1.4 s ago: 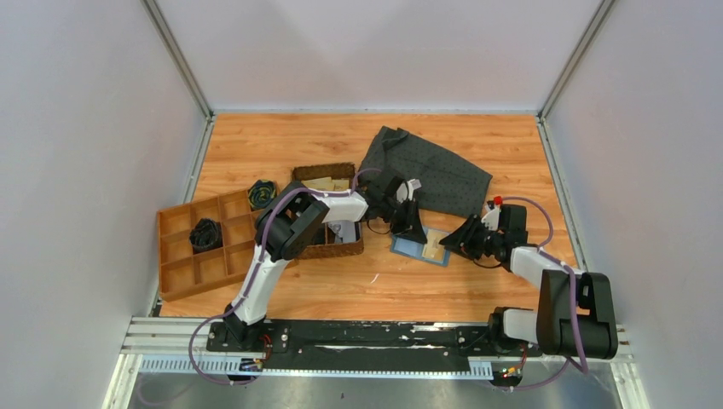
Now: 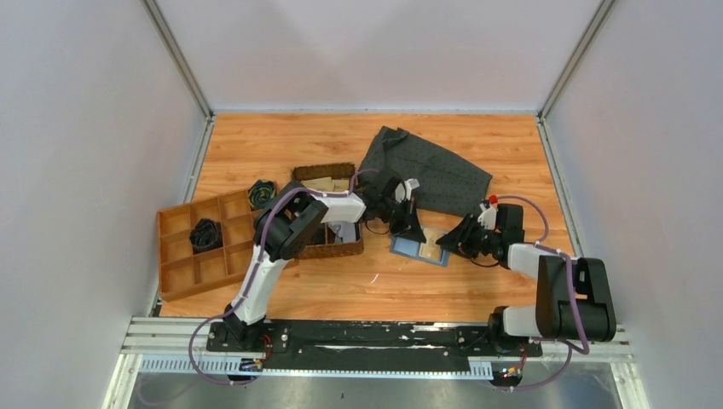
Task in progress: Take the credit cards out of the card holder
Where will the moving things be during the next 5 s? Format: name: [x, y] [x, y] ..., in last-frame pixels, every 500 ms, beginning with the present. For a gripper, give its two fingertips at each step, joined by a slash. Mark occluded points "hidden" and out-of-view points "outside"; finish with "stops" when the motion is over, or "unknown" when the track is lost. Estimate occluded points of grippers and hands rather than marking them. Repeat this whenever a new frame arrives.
gold credit card: [430, 243] [426, 243] [419, 242] [415, 241] [409, 238] [398, 218] [336, 168] [326, 168] [325, 180] stops
robot's left gripper: [425, 241]/[425, 241] [418, 241]/[418, 241] [412, 241]/[412, 241] [409, 239]/[409, 239] [405, 235]/[405, 235] [395, 216]/[395, 216] [333, 164]/[333, 164] [314, 163]/[314, 163] [316, 178]/[316, 178] [321, 184]/[323, 179] [325, 171]/[329, 164]
robot's right gripper: [438, 242]/[442, 245] [436, 241]/[440, 245] [437, 241]/[440, 245] [438, 241]/[442, 245] [439, 242]/[443, 245] [440, 240]/[444, 244] [441, 226]/[449, 232] [442, 228]/[450, 234] stops

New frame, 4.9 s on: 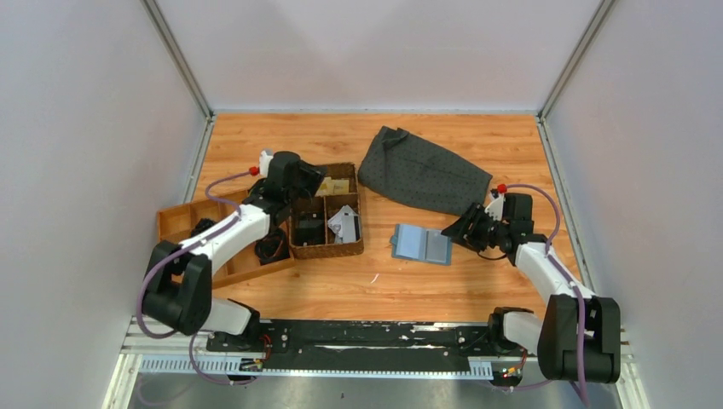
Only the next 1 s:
robot's left gripper: [322, 176]/[325, 168] [327, 164]/[336, 161] [268, 172]/[287, 172]
robot's right gripper: [443, 232]/[451, 238] [454, 206]/[467, 212] [485, 166]/[505, 171]

